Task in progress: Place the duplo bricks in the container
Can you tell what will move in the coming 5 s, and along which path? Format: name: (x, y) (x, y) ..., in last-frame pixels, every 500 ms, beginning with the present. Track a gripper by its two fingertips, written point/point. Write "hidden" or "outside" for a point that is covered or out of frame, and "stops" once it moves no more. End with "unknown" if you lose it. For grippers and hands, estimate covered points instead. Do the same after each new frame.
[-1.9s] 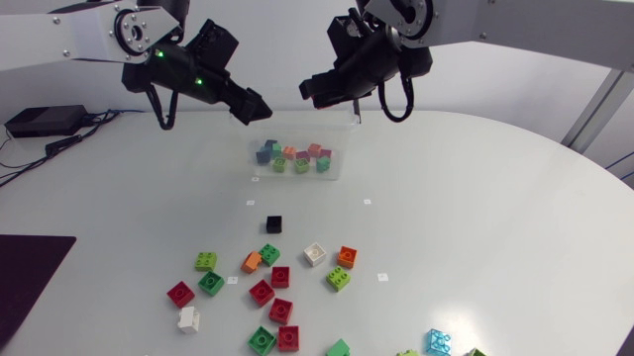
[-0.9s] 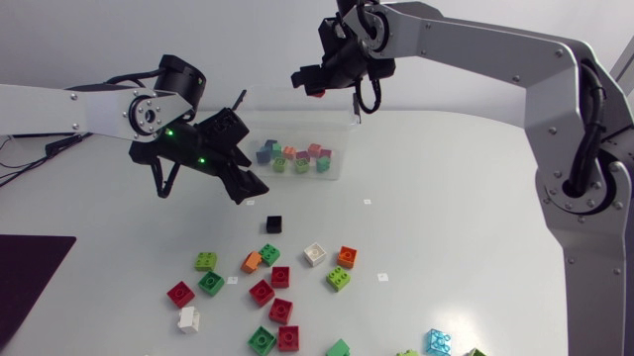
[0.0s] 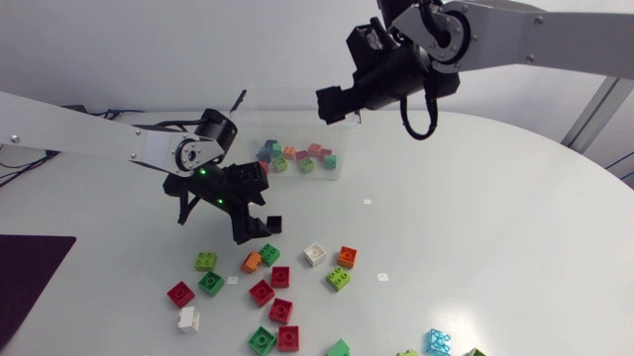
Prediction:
black duplo brick: (274, 224) (275, 224) (275, 222) (272, 200) (279, 138) (283, 104) (277, 94) (271, 105) (270, 127) (268, 140) (268, 140)
orange duplo brick: (347, 257) (347, 257) (347, 257) (347, 257) (347, 257) (346, 257) (346, 240) (337, 195) (323, 138) (312, 99) (315, 115)
robot's left gripper: (265, 207)/(270, 241) (272, 207)/(275, 237) (275, 226)/(275, 236) (273, 204)/(274, 215) (278, 127)/(282, 137) (281, 112)/(287, 119) (274, 92)/(282, 98) (248, 85)/(271, 98) (213, 76)/(242, 92) (195, 116)/(221, 139) (178, 165)/(198, 195)
robot's right gripper: (317, 120)/(354, 109) (336, 197)/(369, 177) (346, 247)/(370, 216) (350, 272)/(366, 238) (352, 282)/(364, 251) (343, 276)/(352, 252) (346, 259)/(351, 247) (336, 204)/(343, 194) (321, 138)/(331, 131) (310, 110)/(322, 105) (312, 104)/(323, 100)

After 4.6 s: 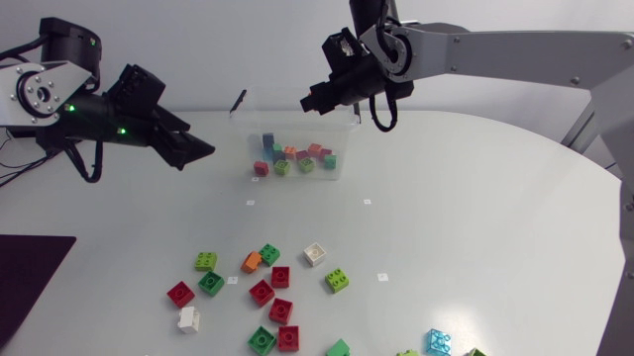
orange duplo brick: (311, 97) (316, 120) (323, 149) (329, 170) stops
red duplo brick: (180, 294) (180, 294) (180, 294) (180, 294) (180, 294) (182, 289) (185, 264) (205, 220) (222, 164) (246, 122) (266, 99)
translucent blue duplo brick: (438, 342) (438, 342) (438, 342) (438, 342) (438, 342) (438, 342) (438, 342) (438, 342) (438, 342) (437, 312) (408, 250)
robot's left gripper: (192, 131)/(217, 155) (178, 176)/(196, 207) (171, 222)/(183, 258) (161, 257)/(173, 295) (174, 279)/(184, 315) (184, 293)/(188, 304) (187, 265)/(192, 276) (205, 219)/(211, 229) (220, 165)/(229, 175) (245, 119)/(255, 126) (264, 96)/(273, 101)
robot's right gripper: (311, 108)/(322, 104) (312, 103)/(324, 99) (306, 101)/(337, 91) (324, 99)/(361, 87) (346, 130)/(385, 116) (395, 200)/(429, 173) (437, 320)/(450, 272) outside/(444, 320) outside/(439, 331) (442, 335)/(444, 317) (405, 263)/(411, 248)

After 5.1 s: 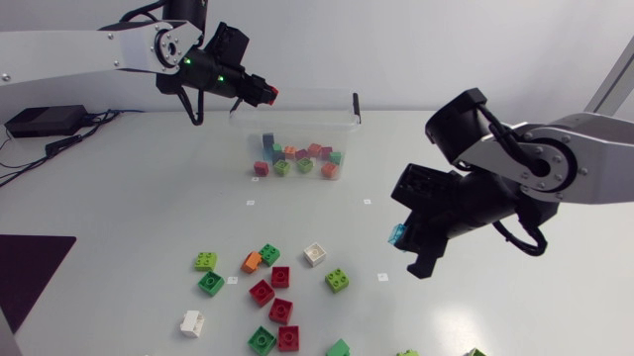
red duplo brick: (269, 95) (269, 119) (269, 144) (269, 158) stops
translucent blue duplo brick: (400, 236) (377, 184) (354, 131) (334, 93) (322, 86) (320, 144) (320, 158) (320, 158) hidden hidden hidden
orange duplo brick: (252, 262) (252, 262) (252, 262) (252, 262) (252, 262) (252, 262) (251, 264) (244, 263) (244, 225) (250, 176) (255, 135)
robot's left gripper: (267, 96)/(276, 100) (257, 86)/(281, 95) (225, 103)/(253, 122) (232, 175)/(245, 208) (243, 208)/(245, 247) (256, 234)/(245, 275) (259, 258)/(247, 284) (251, 267)/(245, 281) (245, 230)/(242, 244) (256, 162)/(259, 175) (249, 99)/(258, 108)
robot's right gripper: (397, 251)/(404, 237) (368, 184)/(377, 174) (341, 128)/(352, 121) (331, 96)/(342, 92) (320, 89)/(331, 85) (305, 99)/(334, 88) (326, 132)/(362, 115) (333, 212)/(368, 186) (329, 266)/(362, 239) (333, 291)/(362, 266) (333, 293)/(354, 275)

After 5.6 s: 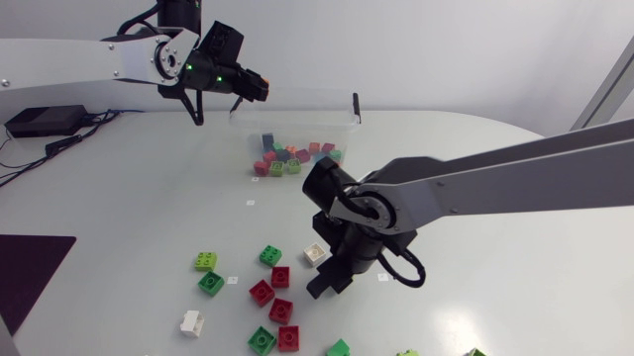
orange duplo brick: (262, 85) (267, 135) (268, 144) stops
lime green duplo brick: hidden (358, 201) (343, 147) (329, 109) (321, 100) (314, 154) (313, 167) (313, 167) (313, 167) hidden hidden
lime green duplo brick: (205, 261) (205, 261) (205, 261) (205, 261) (205, 261) (205, 261) (206, 261) (204, 256) (199, 223) (220, 157) (252, 99)
robot's left gripper: (258, 85)/(268, 90) (249, 87)/(275, 99) (213, 137)/(240, 161) (195, 178)/(215, 211) (192, 210)/(196, 251) (200, 227)/(194, 269) (207, 245)/(199, 284) (208, 260)/(204, 274) (197, 224)/(194, 238) (219, 149)/(220, 162) (252, 99)/(257, 108)
robot's right gripper: (336, 287)/(347, 277) (352, 236)/(365, 228) (336, 144)/(350, 138) (319, 112)/(332, 107) (314, 106)/(325, 102) (306, 96)/(337, 88) (316, 82)/(358, 71) (315, 179)/(355, 159) (307, 236)/(340, 212) (304, 263)/(333, 240) (301, 265)/(323, 247)

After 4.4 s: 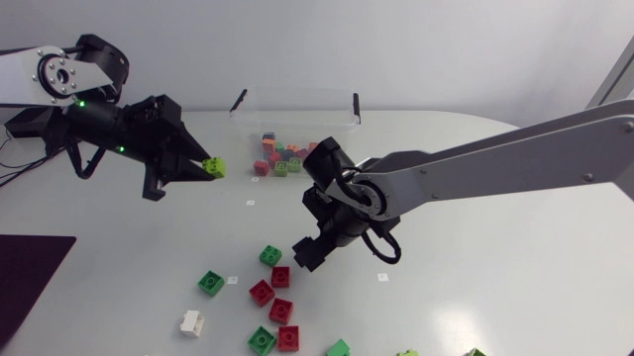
lime green duplo brick: (214, 168) (246, 111) (267, 87) (278, 116) (282, 161) stops
white duplo brick: hidden hidden hidden hidden hidden (326, 96) (313, 85) (309, 114) (302, 161) stops
robot's left gripper: (215, 167)/(214, 181) (246, 105)/(250, 116) (268, 92)/(274, 100) (266, 79)/(285, 97) (218, 60)/(248, 88) (207, 168)/(225, 202) (202, 196)/(213, 234) (199, 213)/(204, 253) (199, 231)/(196, 273) (214, 262)/(201, 307) (220, 284)/(210, 310)
robot's right gripper: (306, 262)/(335, 239) (302, 269)/(326, 248) (310, 265)/(320, 257) (327, 229)/(338, 221) (326, 153)/(339, 147) (319, 98)/(333, 93) (301, 87)/(314, 84) (306, 101)/(319, 99) (299, 78)/(335, 72) (315, 84)/(357, 76) (328, 190)/(366, 174)

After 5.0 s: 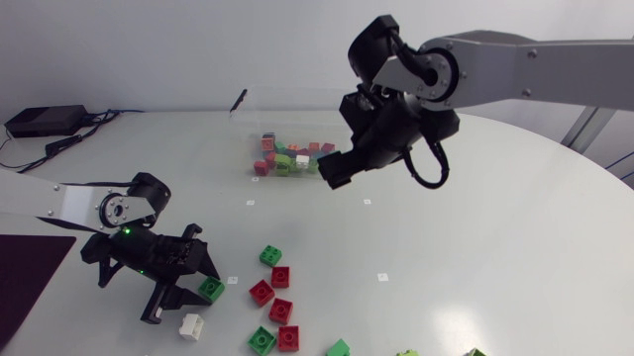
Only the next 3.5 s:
green duplo brick: (211, 289) (217, 248) (223, 207) (235, 148) (255, 78) (275, 67) (288, 76) (290, 131)
lime green duplo brick: (407, 354) (407, 354) (407, 354) (407, 354) (409, 354) (417, 350) (417, 308) (387, 204)
robot's left gripper: (220, 284)/(210, 310) (218, 283)/(213, 298) (219, 240)/(216, 255) (237, 133)/(242, 148) (257, 83)/(265, 94) (274, 74)/(283, 82) (287, 75)/(296, 82) (261, 79)/(287, 96)
robot's right gripper: (328, 190)/(366, 174) (359, 253)/(398, 232) (381, 306)/(420, 283) (391, 351)/(425, 325) outside/(426, 342) outside/(424, 354) (411, 313)/(425, 304) (376, 210)/(390, 204)

